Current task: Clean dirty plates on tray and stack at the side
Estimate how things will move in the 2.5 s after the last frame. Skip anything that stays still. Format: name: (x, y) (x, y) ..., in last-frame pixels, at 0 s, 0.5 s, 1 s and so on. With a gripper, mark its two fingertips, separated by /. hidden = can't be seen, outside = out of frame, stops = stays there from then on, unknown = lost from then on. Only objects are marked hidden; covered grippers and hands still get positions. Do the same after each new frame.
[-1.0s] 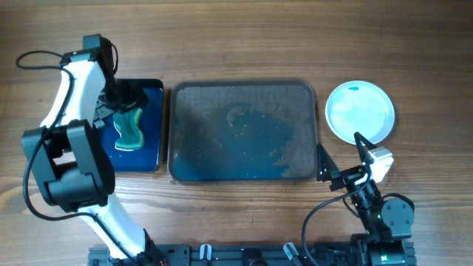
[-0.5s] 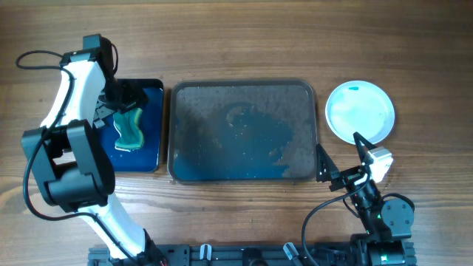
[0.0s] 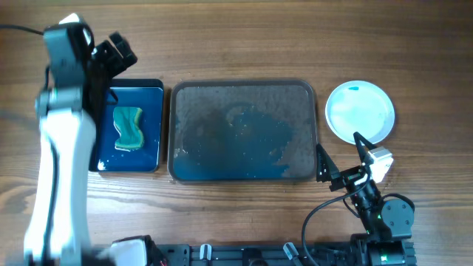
robot's left gripper: (91, 61)/(126, 43) (116, 135)/(155, 132) (125, 142)/(163, 142) stops

